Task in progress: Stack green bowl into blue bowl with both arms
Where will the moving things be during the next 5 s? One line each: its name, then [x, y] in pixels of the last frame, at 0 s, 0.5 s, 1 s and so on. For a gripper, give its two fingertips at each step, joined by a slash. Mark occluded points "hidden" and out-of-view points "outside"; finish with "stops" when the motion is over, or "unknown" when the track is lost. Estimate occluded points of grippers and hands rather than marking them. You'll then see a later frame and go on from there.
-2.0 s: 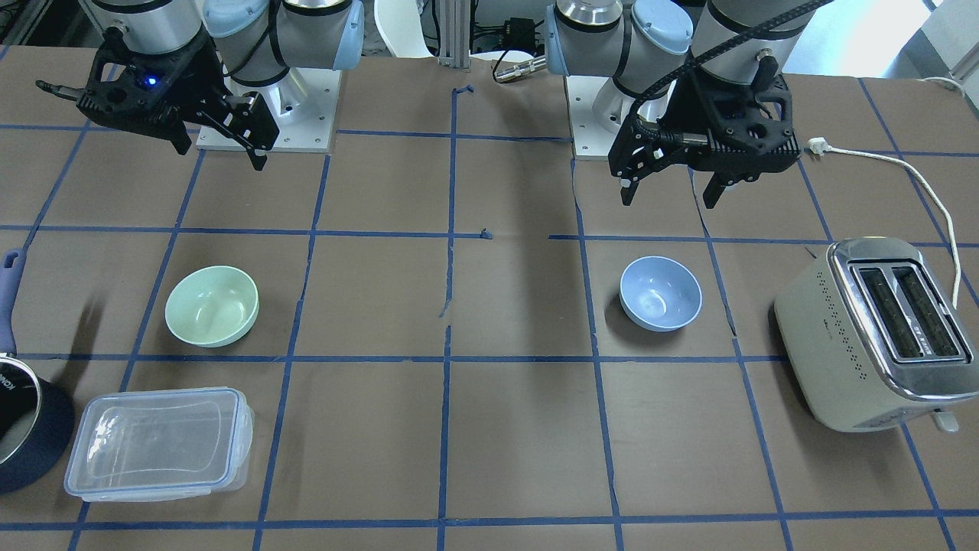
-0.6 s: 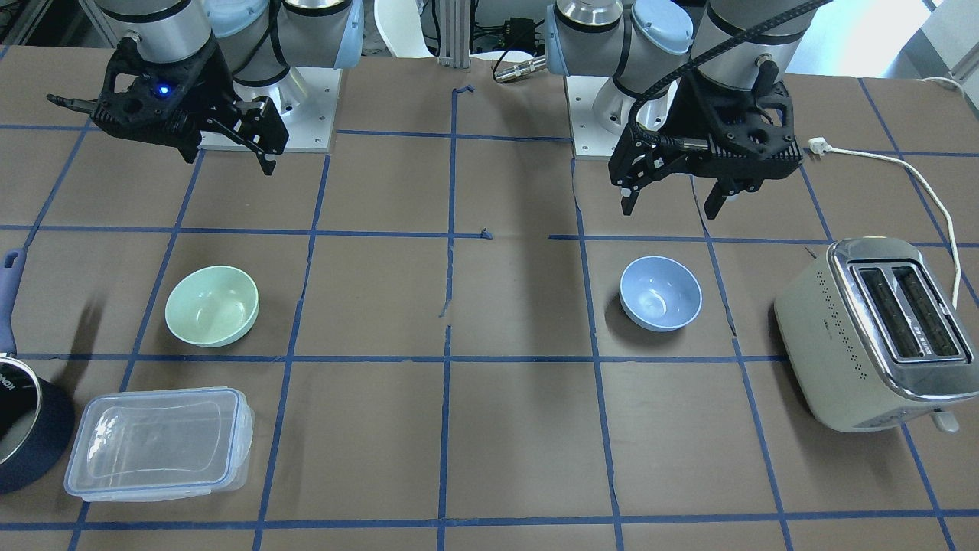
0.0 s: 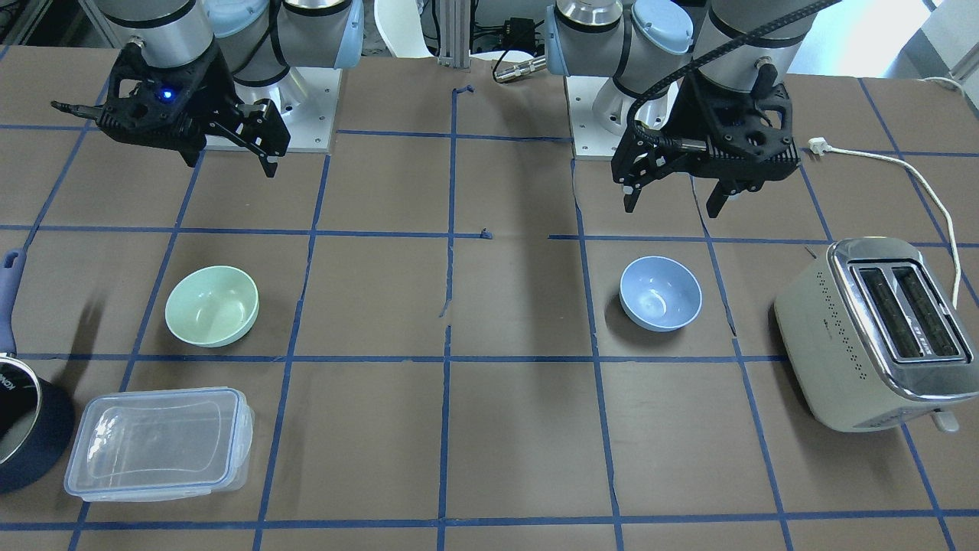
blue bowl: [661, 292] [661, 292] [661, 292] [661, 292] [661, 292] [661, 292] [658, 292] [614, 294] [569, 295] [496, 300] [424, 307]
robot's left gripper: [710, 208]/[634, 206] [710, 209]/[634, 207] [727, 214]/[652, 214] [785, 250]/[717, 249] [776, 292]/[722, 295] [732, 297]/[685, 301] [711, 298]/[672, 300] [671, 302]/[668, 302] [614, 299]/[611, 298] [509, 299]/[506, 299] [465, 311]/[462, 310]
robot's right gripper: [271, 173]/[199, 163] [271, 174]/[199, 164] [270, 174]/[198, 164] [269, 174]/[198, 164] [267, 178]/[196, 168] [260, 230]/[192, 219] [269, 287]/[208, 276] [281, 306]/[225, 295] [281, 313]/[230, 302] [269, 314]/[247, 309] [255, 316]/[248, 314]

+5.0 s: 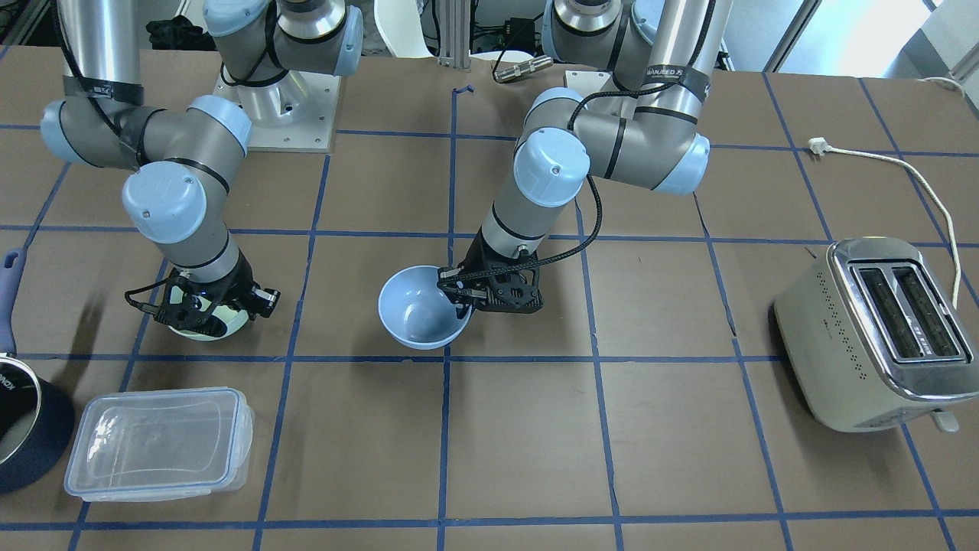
green bowl: [211, 302] [198, 300] [185, 299] [187, 298] [194, 297] [236, 303] [320, 303] [369, 304] [407, 305] [431, 309] [442, 315]
blue bowl: [424, 306] [431, 312] [439, 317] [442, 321] stops
robot's left gripper: [465, 310]/[462, 310] [479, 320]/[475, 320] [481, 323]/[478, 323] [482, 324]/[478, 323] [516, 328]/[469, 328] [602, 293]/[536, 286] [675, 207]/[600, 202] [710, 205]/[633, 202] [715, 210]/[639, 208] [725, 210]/[650, 210] [725, 211]/[651, 211]
robot's right gripper: [257, 315]/[249, 313] [238, 316]/[235, 315] [225, 311]/[221, 310] [225, 312]/[222, 311] [235, 316]/[231, 314] [272, 321]/[269, 319] [362, 329]/[359, 326] [417, 325]/[414, 323] [453, 336]/[451, 334] [465, 335]/[462, 332] [468, 334]/[464, 330]

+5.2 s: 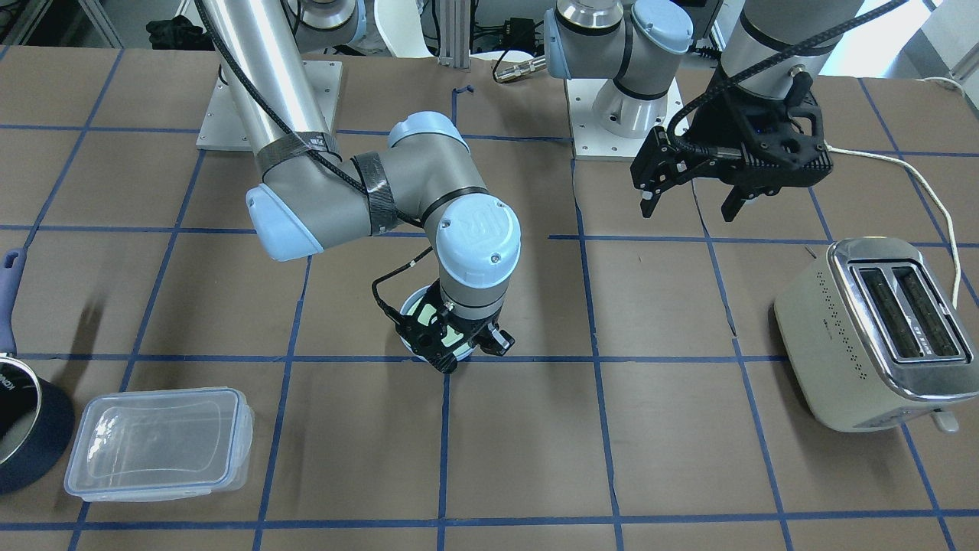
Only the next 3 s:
robot's right gripper: [472, 338]/[462, 330] [486, 357]/[447, 327] [435, 355]/[378, 329] [369, 314]/[297, 300] [297, 243]/[220, 241] [271, 188]/[195, 184] [268, 180]/[192, 176]

